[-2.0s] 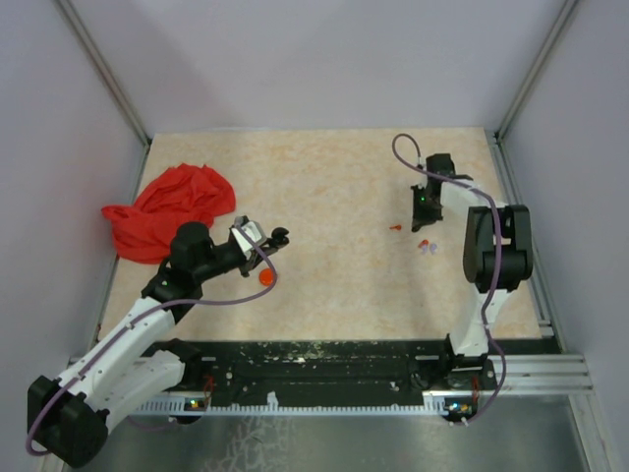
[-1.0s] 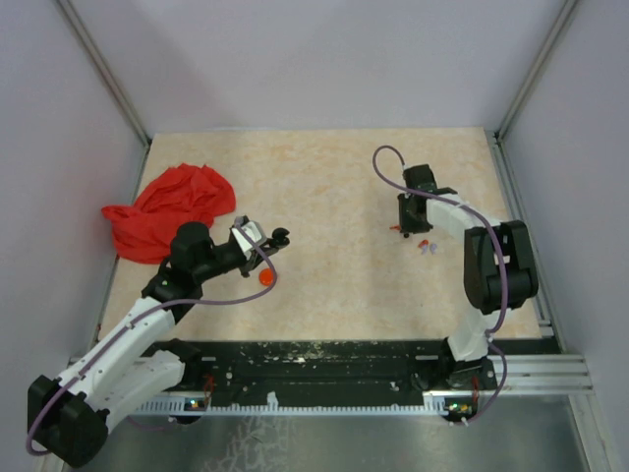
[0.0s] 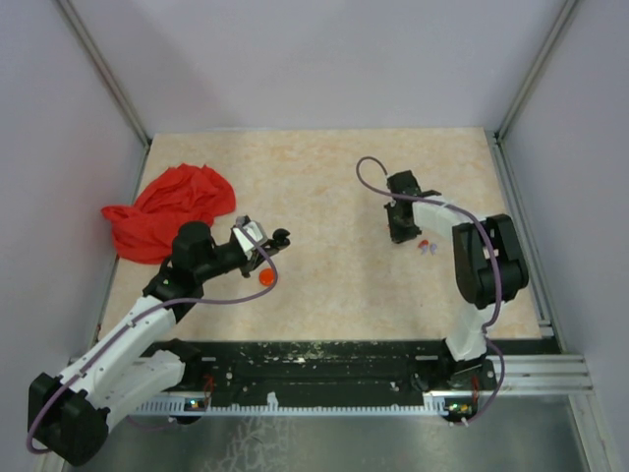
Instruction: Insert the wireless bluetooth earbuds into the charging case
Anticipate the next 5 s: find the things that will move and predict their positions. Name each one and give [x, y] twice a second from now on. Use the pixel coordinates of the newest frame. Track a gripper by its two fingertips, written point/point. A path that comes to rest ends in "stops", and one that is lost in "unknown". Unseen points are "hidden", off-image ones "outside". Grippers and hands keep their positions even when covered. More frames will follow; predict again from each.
black charging case: [281, 237] [281, 237] [281, 237] [281, 237] [281, 237] [281, 237] [282, 238] [290, 235] [300, 229] [303, 220] [303, 221]
black earbud: hidden [356, 276] [353, 273] [360, 269] [360, 269] [361, 269] [362, 268] [348, 253] [326, 224] hidden hidden
robot's left gripper: [275, 244]/[278, 248] [275, 244]/[278, 248] [275, 244]/[277, 248] [276, 245]/[278, 248] [276, 245]/[278, 248] [276, 245]/[278, 249] [276, 245]/[278, 249] [285, 243]/[287, 246] [300, 239]/[302, 242] [301, 227]/[304, 230] [303, 229]/[305, 233]
robot's right gripper: [396, 241]/[400, 240] [356, 274]/[360, 272] [358, 272]/[364, 267] [359, 265]/[367, 260] [357, 263]/[364, 260] [358, 265]/[364, 262] [359, 264]/[363, 262] [345, 246]/[349, 244] [325, 216]/[329, 214] [307, 217]/[311, 214] [299, 214]/[303, 211]

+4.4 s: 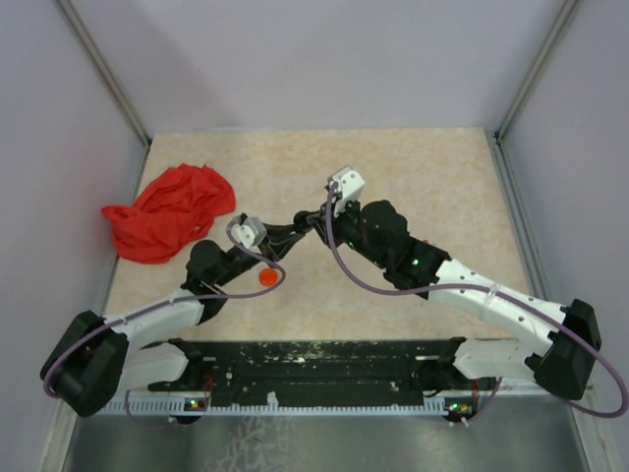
robot's right gripper: [309, 216]/[313, 213] [299, 215]/[303, 212] [299, 216]/[304, 213] [298, 220]/[302, 217] [299, 221]/[303, 217] [300, 221]/[304, 218] [302, 224]/[306, 221] [301, 223]/[306, 220] [301, 223]/[308, 220] [299, 239]/[316, 228] [311, 224]/[323, 211]

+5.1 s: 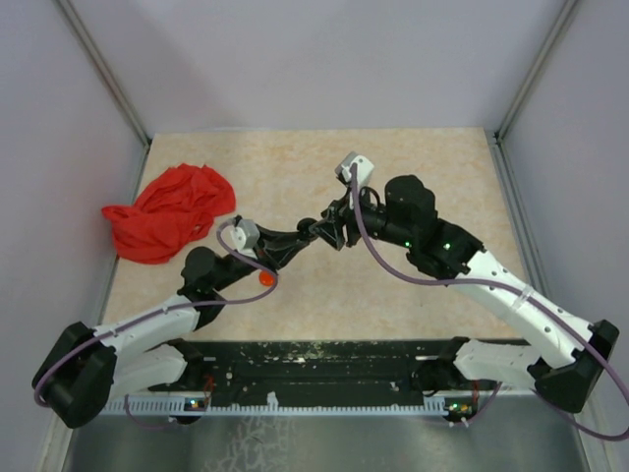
black charging case: [308, 228] [311, 234] [312, 234] [313, 227] [312, 220] [310, 220] [306, 231] [309, 247] [314, 260] stops
robot's left gripper: [306, 235]/[308, 239] [310, 241]/[311, 245] [310, 240]/[312, 244] [312, 234]/[315, 238] [311, 228]/[314, 231] [308, 227]/[312, 230] [303, 238]/[306, 241] [306, 254]/[308, 258] [310, 263]/[311, 268] [310, 261]/[311, 265] [309, 257]/[310, 261]
robot's right gripper: [310, 226]/[321, 213] [311, 242]/[317, 233] [311, 241]/[314, 238] [314, 234]/[317, 232] [310, 228]/[315, 227] [302, 229]/[311, 226] [313, 226]/[322, 219] [312, 243]/[324, 226] [307, 260]/[313, 248] [310, 262]/[313, 250] [317, 255]/[322, 238]

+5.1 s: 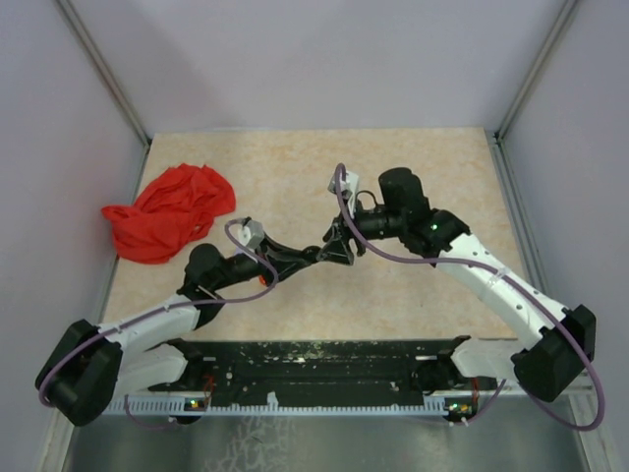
black charging case: [313, 254] [313, 249] [313, 250] [317, 256] [331, 284] [338, 296] [344, 306] stops
orange charging case: [267, 277] [267, 277] [267, 277] [267, 277] [267, 277] [267, 277] [267, 277] [272, 279] [293, 280] stops
robot's left gripper: [308, 255]/[309, 259] [309, 250]/[310, 253] [312, 252]/[312, 255] [299, 239]/[306, 251] [261, 232]/[288, 242] [253, 250]/[282, 254] [249, 267]/[278, 268] [265, 275]/[288, 275] [286, 282]/[302, 280] [281, 271]/[301, 274] [290, 262]/[300, 286]
robot's right gripper: [317, 256]/[323, 239] [315, 259]/[319, 244] [314, 254]/[315, 249] [317, 252]/[318, 247] [333, 290]/[336, 288] [340, 308]/[344, 307] [342, 304]/[356, 301] [346, 291]/[362, 286] [341, 294]/[357, 287] [332, 290]/[348, 279] [334, 285]/[350, 273]

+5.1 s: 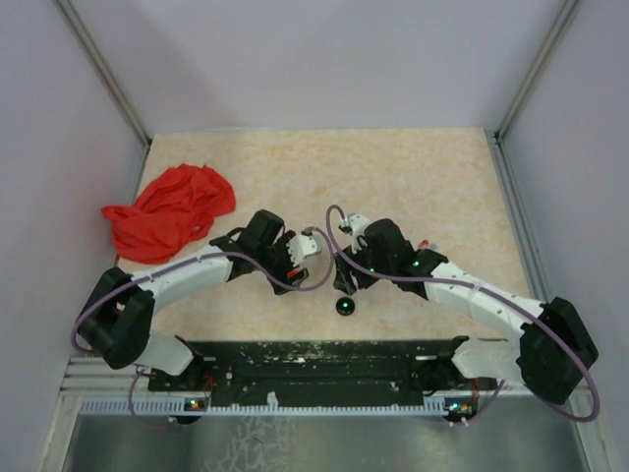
orange charging case: [294, 278] [294, 279] [294, 279] [297, 279] [304, 267] [315, 255] [317, 254] [317, 256] [317, 259] [315, 259] [312, 258]
robot's left gripper: [290, 263]/[298, 287] [290, 266]/[291, 289] [294, 271]/[292, 290] [296, 272]/[295, 287] [302, 254]/[303, 271] [314, 248]/[316, 266] [315, 247]/[317, 265] [313, 245]/[318, 268] [301, 241]/[306, 270] [308, 252]/[308, 275] [311, 257]/[310, 271]
robot's right gripper: [335, 285]/[351, 273] [337, 287]/[353, 275] [336, 288]/[352, 276] [334, 288]/[350, 276] [326, 271]/[339, 264] [316, 261]/[327, 257] [316, 255]/[321, 253] [320, 256]/[323, 255] [322, 257]/[324, 255] [320, 258]/[321, 255] [317, 259]/[318, 255]

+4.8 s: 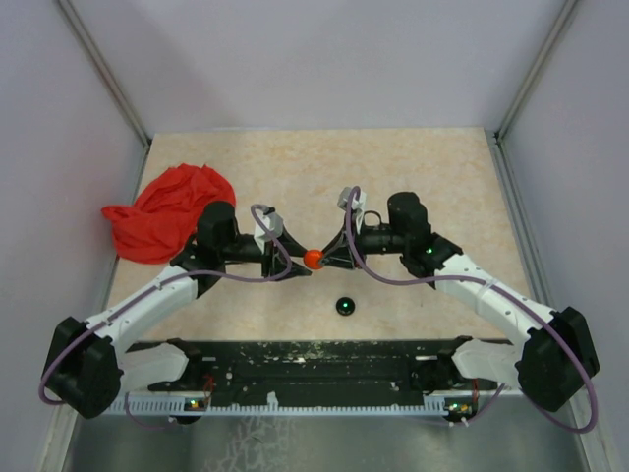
orange charging case: [313, 259] [310, 258] [309, 257] [308, 256] [307, 256] [303, 243] [293, 232] stops
robot's left gripper: [311, 256]/[311, 272] [313, 257]/[312, 268] [312, 259]/[312, 266] [309, 261]/[308, 268] [308, 260]/[307, 268] [303, 246]/[305, 253] [294, 236]/[297, 243] stops
robot's right gripper: [318, 259]/[319, 255] [315, 259]/[316, 254] [314, 259]/[315, 253] [315, 261]/[317, 251] [319, 250]/[323, 241] [337, 231]/[347, 224] [381, 221]/[393, 219] [394, 226]/[404, 224] [393, 231]/[402, 229] [391, 230]/[399, 227] [392, 229]/[396, 228]

